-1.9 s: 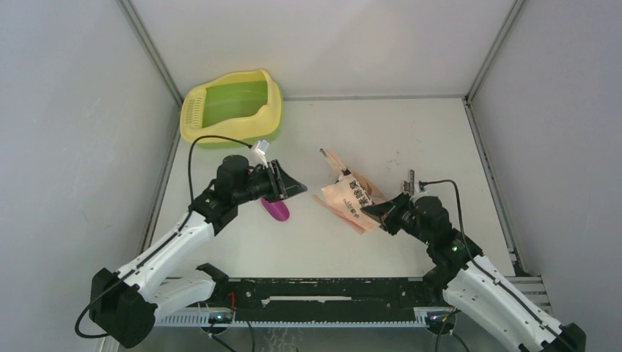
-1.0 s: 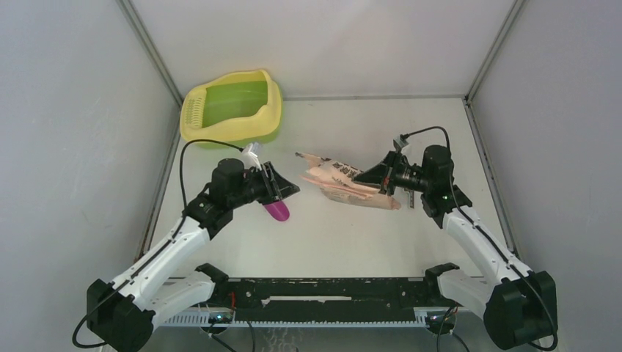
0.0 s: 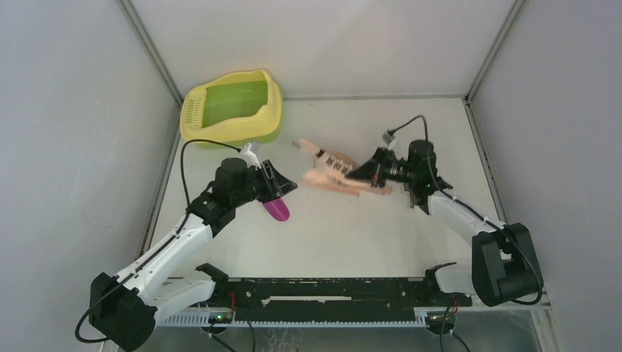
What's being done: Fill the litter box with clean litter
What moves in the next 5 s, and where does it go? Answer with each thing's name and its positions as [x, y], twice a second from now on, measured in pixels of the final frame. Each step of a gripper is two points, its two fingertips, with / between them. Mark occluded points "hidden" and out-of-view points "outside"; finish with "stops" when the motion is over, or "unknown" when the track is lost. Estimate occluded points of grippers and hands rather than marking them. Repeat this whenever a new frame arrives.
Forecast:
peach cat litter bag: [339, 171] [334, 197] [331, 213] [330, 214] [329, 214] [328, 213] [329, 213] [329, 213] [329, 214] [330, 216] [328, 222]
robot's left gripper: [289, 188]/[296, 185] [298, 210]/[306, 205] [292, 210]/[301, 205] [289, 210]/[299, 205] [287, 208]/[296, 203] [288, 203]/[295, 199] [292, 200]/[294, 198] [293, 201]/[293, 201] [290, 202]/[290, 202] stops
robot's right gripper: [345, 176]/[345, 176] [340, 226]/[340, 226] [340, 227]/[348, 231] [349, 227]/[361, 229] [350, 218]/[363, 219] [349, 219]/[364, 221] [349, 218]/[364, 219] [349, 215]/[364, 216] [348, 205]/[363, 206] [321, 197]/[332, 194] [312, 219]/[322, 214]

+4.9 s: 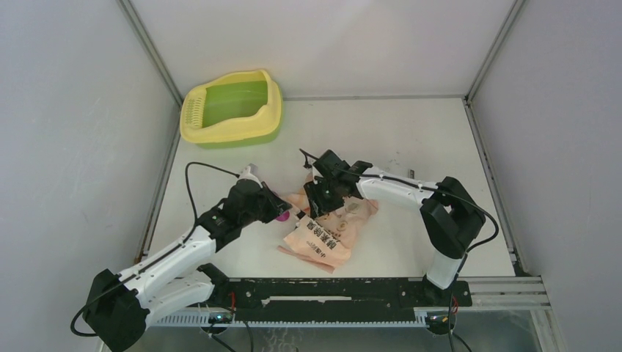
robot's left gripper: [290, 205]/[290, 205] [288, 208]/[288, 208] [288, 208]/[288, 208] [287, 209]/[291, 206] [290, 208]/[293, 205] [294, 205]/[295, 205] [295, 204]/[295, 204] [292, 209]/[292, 209] [290, 219]/[290, 219] [287, 227]/[287, 227] [286, 228]/[286, 228]
robot's right gripper: [312, 218]/[322, 214] [311, 220]/[322, 215] [309, 212]/[321, 206] [308, 217]/[319, 212] [308, 216]/[320, 211] [313, 221]/[324, 217] [319, 206]/[330, 202] [309, 215]/[316, 212] [303, 228]/[310, 224] [298, 238]/[309, 231] [304, 212]/[317, 206]

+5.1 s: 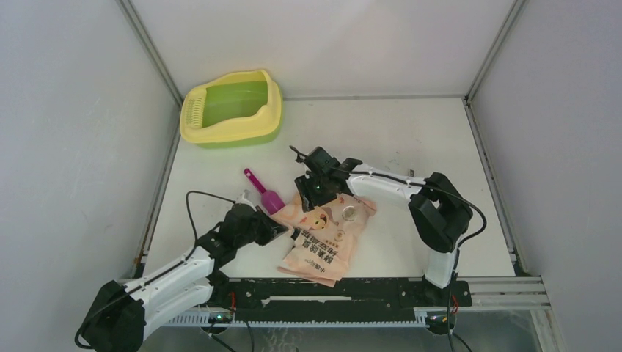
peach cat litter bag: [326, 233] [326, 234] [326, 234] [326, 234] [326, 234] [326, 234] [326, 233] [326, 232] [329, 229] [331, 225] [337, 216]
robot's left gripper: [286, 228]/[286, 228] [286, 228]/[286, 228] [286, 228]/[286, 228] [287, 228]/[289, 225] [289, 226]/[291, 223] [291, 222]/[293, 220] [293, 222]/[294, 220] [296, 219]/[296, 219] [297, 229]/[297, 229] [297, 229]/[297, 229] [307, 219]/[307, 219]
robot's right gripper: [304, 211]/[317, 205] [306, 214]/[316, 209] [306, 216]/[318, 209] [311, 223]/[323, 216] [311, 224]/[322, 217] [310, 224]/[321, 218] [309, 225]/[320, 218] [318, 225]/[333, 217] [339, 203]/[355, 199] [341, 204]/[352, 202] [341, 188]/[356, 186]

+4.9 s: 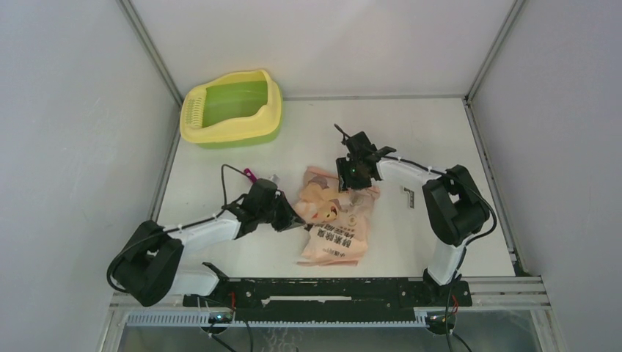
peach cat litter bag: [336, 217] [346, 207] stops
robot's left gripper: [305, 223]/[305, 223] [316, 205]/[316, 204] [316, 205]/[317, 204] [316, 202]/[318, 201] [317, 201]/[318, 200] [317, 201]/[318, 200] [317, 201]/[318, 199] [307, 203]/[311, 200] [297, 220]/[301, 215] [306, 217]/[311, 210] [308, 213]/[312, 207]
robot's right gripper: [341, 190]/[354, 189] [335, 186]/[352, 179] [325, 208]/[336, 197] [316, 214]/[327, 201] [320, 210]/[329, 199] [323, 205]/[332, 196] [324, 204]/[331, 197] [328, 199]/[328, 199] [326, 198]/[326, 198] [323, 202]/[323, 202] [322, 203]/[322, 203]

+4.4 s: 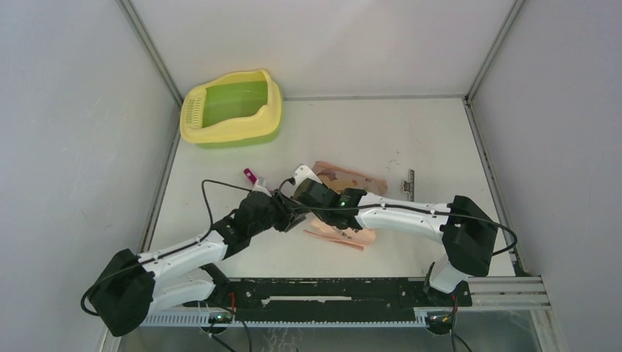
robot's left gripper: [305, 216]/[310, 209] [307, 213]/[311, 207] [313, 211]/[316, 208] [311, 211]/[313, 207] [311, 206]/[314, 202] [311, 204]/[314, 200] [311, 203]/[311, 203] [308, 202]/[308, 202] [310, 202]/[310, 202] [311, 203]/[311, 203] [310, 212]/[310, 212]
robot's right gripper: [323, 202]/[323, 202] [322, 203]/[322, 203] [322, 203]/[322, 203] [322, 204]/[322, 204] [322, 204]/[322, 204] [322, 204]/[322, 204] [321, 205]/[321, 205] [322, 193]/[322, 193] [324, 180]/[324, 180] [323, 174]/[323, 174] [322, 179]/[322, 179]

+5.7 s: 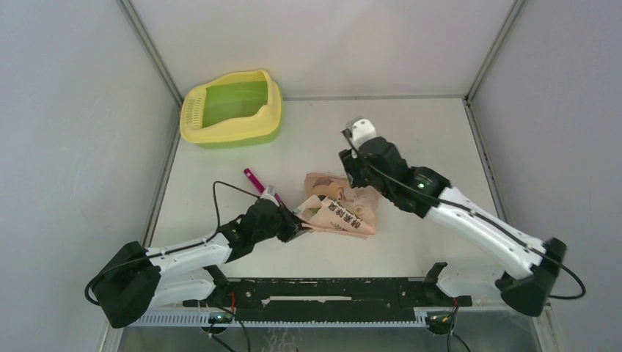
peach cat litter bag: [341, 205] [341, 206] [341, 206] [341, 205] [342, 198] [342, 182] [339, 168] [339, 178] [339, 187] [341, 195] [345, 201]
robot's left gripper: [311, 226]/[311, 226] [310, 230]/[310, 230] [311, 229]/[311, 229] [312, 227]/[312, 227] [316, 219]/[316, 219] [329, 186]/[329, 186] [327, 144]/[327, 144] [324, 148]/[324, 148] [323, 223]/[325, 222] [308, 222]/[321, 216] [272, 199]/[290, 184]
robot's right gripper: [345, 170]/[359, 162] [341, 224]/[351, 211] [333, 238]/[342, 222] [332, 244]/[340, 229] [344, 215]/[344, 215] [355, 181]/[355, 181] [360, 140]/[360, 140] [358, 135]/[358, 135] [355, 201]/[355, 201] [354, 205]/[363, 199] [354, 207]/[379, 192]

